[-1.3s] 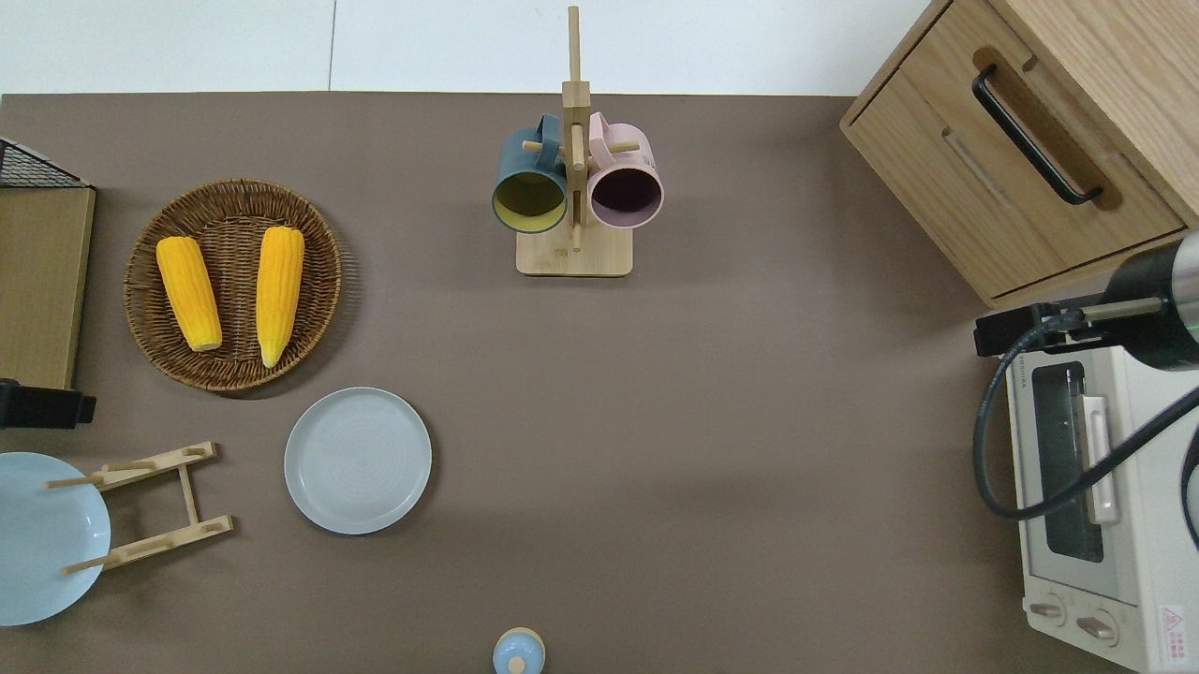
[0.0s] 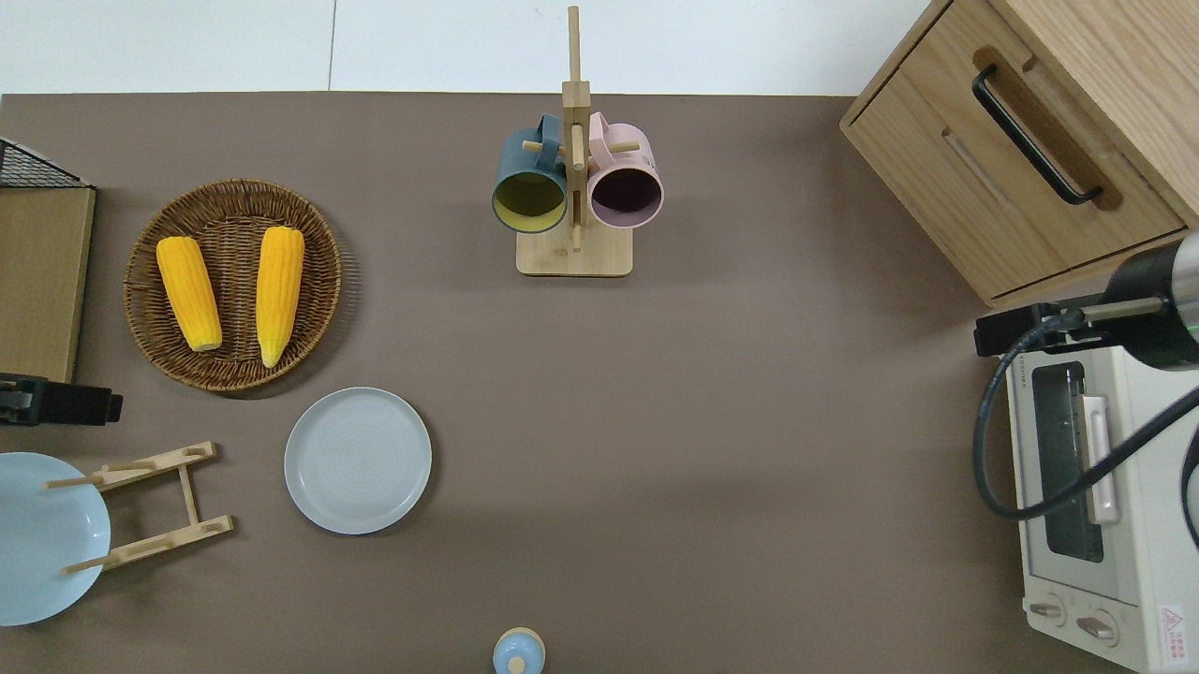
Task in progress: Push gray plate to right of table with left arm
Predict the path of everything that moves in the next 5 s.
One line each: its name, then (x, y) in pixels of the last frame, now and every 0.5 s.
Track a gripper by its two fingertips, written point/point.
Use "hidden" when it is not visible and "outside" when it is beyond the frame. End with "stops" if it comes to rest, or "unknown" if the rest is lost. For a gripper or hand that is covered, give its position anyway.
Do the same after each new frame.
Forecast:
gray plate: (358, 461) (358, 461) (358, 461) (358, 461) (358, 461) (358, 461) (359, 468) (360, 477) (381, 479) (414, 481) (464, 486)
left gripper: (122, 401)/(120, 414) (155, 419)/(153, 432) (238, 440)/(236, 455) (292, 466)/(290, 479) (311, 478)/(309, 491) (327, 488)/(325, 502) (324, 486)/(323, 500) (318, 480)/(316, 495) (338, 478)/(337, 493) (371, 477)/(371, 494) (424, 484)/(424, 500)

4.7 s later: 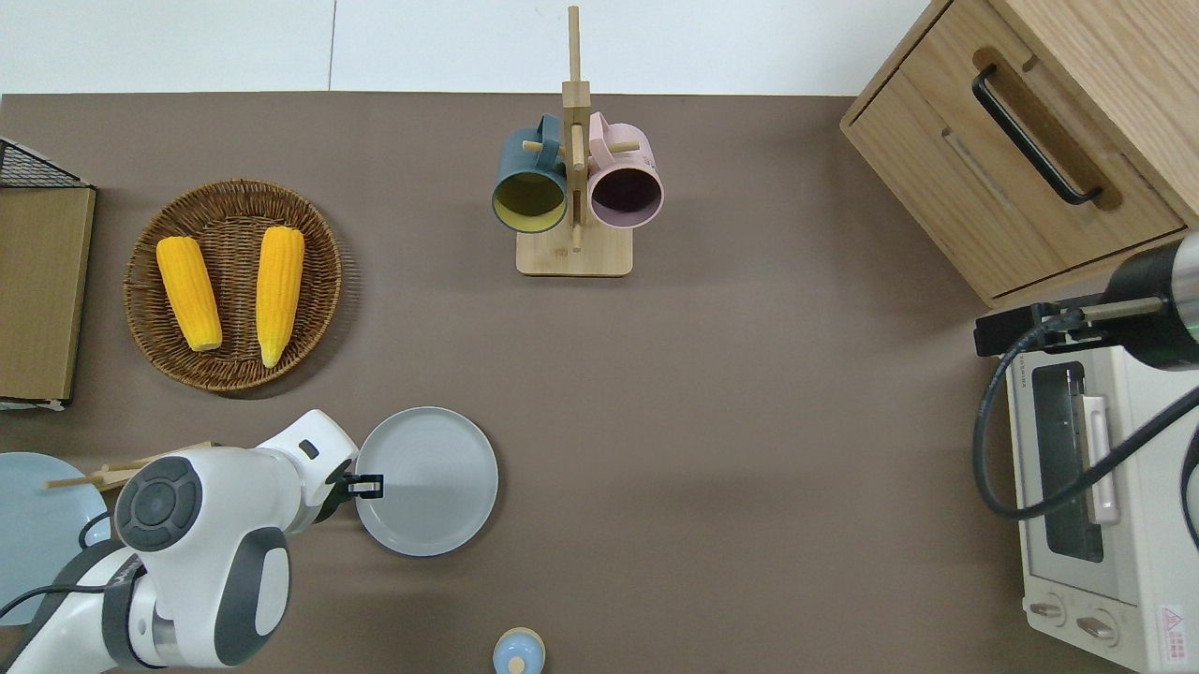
gray plate: (425, 481) (487, 489) (605, 489) (636, 483) (667, 476) (685, 472) (694, 472) stops
left gripper: (382, 477)/(382, 494) (448, 487)/(449, 502) (571, 489)/(575, 505) (603, 483)/(608, 500) (635, 478)/(640, 495) (656, 477)/(662, 493) (665, 477)/(670, 494) (674, 473)/(678, 488) (649, 469)/(653, 484) (600, 463)/(603, 477) (403, 419)/(402, 434)

